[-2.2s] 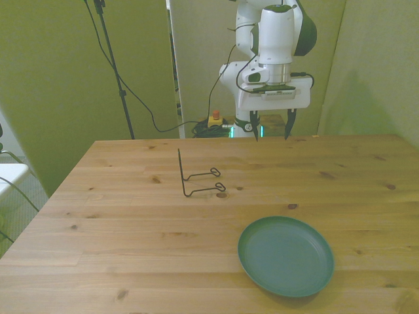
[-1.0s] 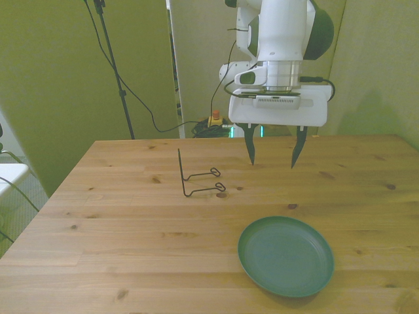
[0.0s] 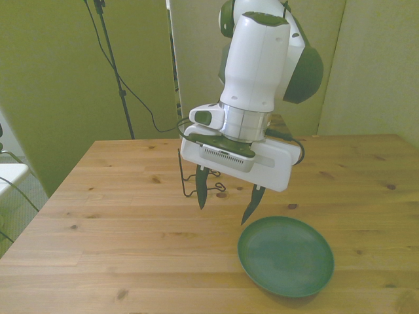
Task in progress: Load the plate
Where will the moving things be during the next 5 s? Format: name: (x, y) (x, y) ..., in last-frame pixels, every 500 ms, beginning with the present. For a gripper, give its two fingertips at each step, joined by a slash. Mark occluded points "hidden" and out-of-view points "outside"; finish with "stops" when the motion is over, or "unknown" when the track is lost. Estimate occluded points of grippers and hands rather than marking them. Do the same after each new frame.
green plate: (286, 256) (286, 256) (286, 256) (286, 256) (286, 256) (286, 256) (286, 256) (286, 256) (288, 257) (294, 257) (302, 254)
robot gripper: (201, 209)/(241, 226) (197, 213)/(235, 226) (207, 218)/(244, 230) (206, 232)/(243, 241) (221, 242)/(260, 247) (221, 245)/(259, 250) (226, 246)/(263, 250) (235, 247)/(256, 250) (241, 247)/(250, 250) (246, 246)/(250, 248) (255, 237)/(258, 239)

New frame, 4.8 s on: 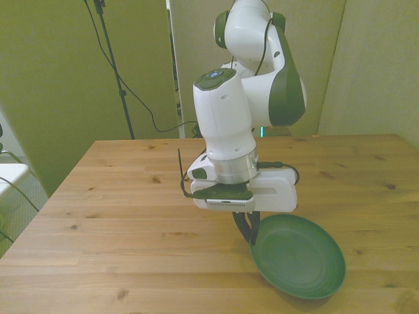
green plate: (298, 257) (309, 249) (314, 209) (290, 170) (267, 130) (263, 137) (239, 125) (219, 129) (200, 138) (197, 149) (197, 153)
robot gripper: (250, 244)/(253, 246) (263, 228)/(266, 230) (268, 186)/(273, 186) (254, 144)/(260, 142) (240, 101)/(246, 99) (238, 110)/(243, 107) (217, 96)/(223, 93) (199, 100)/(205, 98) (183, 110)/(188, 108) (182, 121)/(187, 120) (183, 124)/(187, 123)

